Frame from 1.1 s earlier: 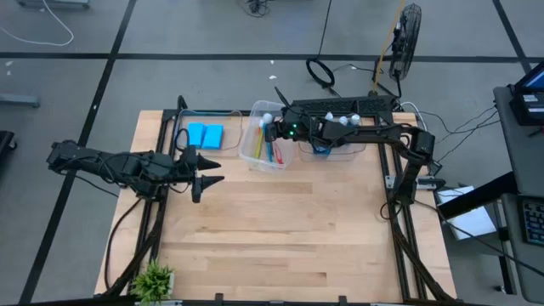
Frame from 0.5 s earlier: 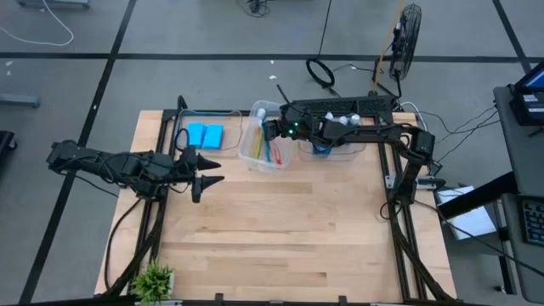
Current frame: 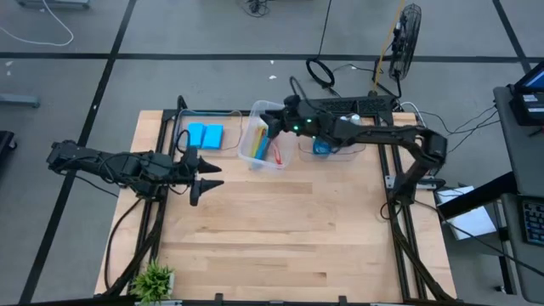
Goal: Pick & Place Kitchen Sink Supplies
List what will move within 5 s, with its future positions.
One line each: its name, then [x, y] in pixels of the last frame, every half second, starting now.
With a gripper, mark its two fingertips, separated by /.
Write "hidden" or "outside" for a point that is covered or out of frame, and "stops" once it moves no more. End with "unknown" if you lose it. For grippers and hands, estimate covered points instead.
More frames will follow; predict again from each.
robot's left gripper: [223, 170]/[224, 182] [224, 169]/[224, 181] [217, 167]/[216, 180] [210, 167]/[209, 180] [206, 166]/[204, 180] stops
robot's right gripper: [262, 116]/[267, 113] [286, 111]/[286, 109] [314, 135]/[314, 135] [332, 144]/[332, 144] [347, 159]/[347, 159] [349, 167]/[349, 167] [342, 173]/[342, 173] [341, 164]/[341, 164] stops

